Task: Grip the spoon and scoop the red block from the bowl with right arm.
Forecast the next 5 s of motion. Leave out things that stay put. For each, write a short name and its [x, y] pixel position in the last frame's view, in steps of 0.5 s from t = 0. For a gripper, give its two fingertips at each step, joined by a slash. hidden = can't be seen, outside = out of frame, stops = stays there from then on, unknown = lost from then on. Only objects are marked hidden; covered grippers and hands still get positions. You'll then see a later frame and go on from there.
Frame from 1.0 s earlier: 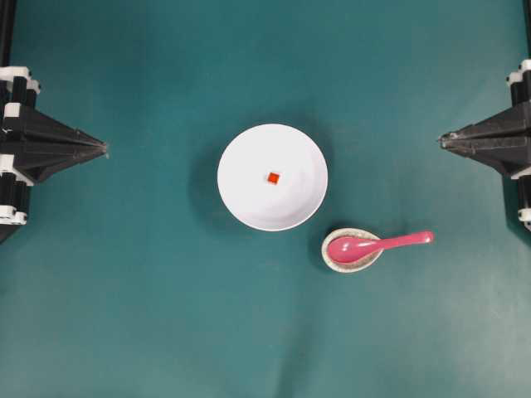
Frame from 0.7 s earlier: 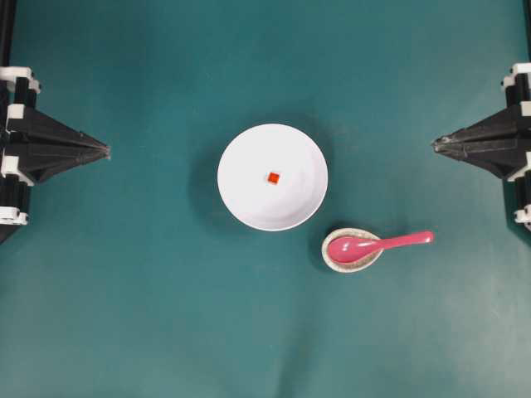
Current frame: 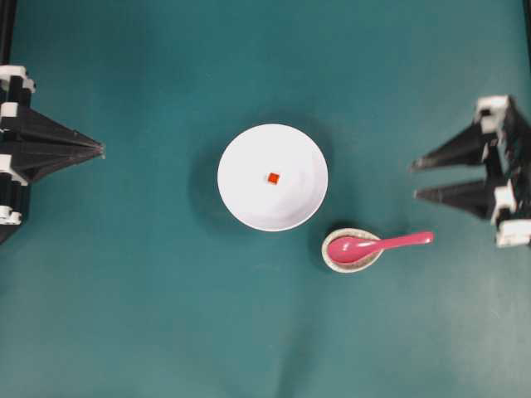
pink spoon: [376, 246] [376, 246] [376, 246] [376, 246] [375, 246] [366, 246] [326, 240] [303, 200] [304, 180] [294, 176] [284, 172]
red block: [273, 178] [273, 178] [273, 178] [273, 178] [273, 178] [273, 178] [273, 178] [273, 178] [273, 178] [262, 175] [250, 172]
robot's left gripper: [86, 131]/[85, 141] [75, 126]/[74, 136] [74, 126]/[73, 136] [74, 127]/[73, 136] [75, 127]/[74, 137] [76, 128]/[76, 137] [80, 131]/[79, 140] stops
robot's right gripper: [426, 205]/[417, 154] [431, 262]/[419, 218] [431, 259]/[422, 218] [420, 263]/[412, 222] [416, 262]/[410, 226] [410, 261]/[405, 232] [369, 260]/[364, 229] [341, 211]/[342, 180] [336, 190]/[344, 163] [326, 191]/[334, 164] [321, 190]/[329, 163]

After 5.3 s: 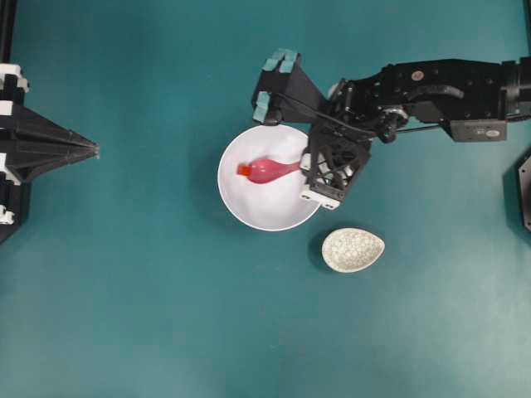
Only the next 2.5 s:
pink spoon: [277, 170] [270, 171] [263, 173] [285, 175] [293, 166] [294, 156]
red block: [243, 170] [239, 170] [235, 171] [259, 171] [264, 162] [262, 151]
robot's right gripper: [300, 181]/[308, 155] [282, 181]/[291, 155] [287, 189]/[296, 163] [325, 195]/[332, 168] [331, 188]/[337, 160] [341, 176]/[346, 144]

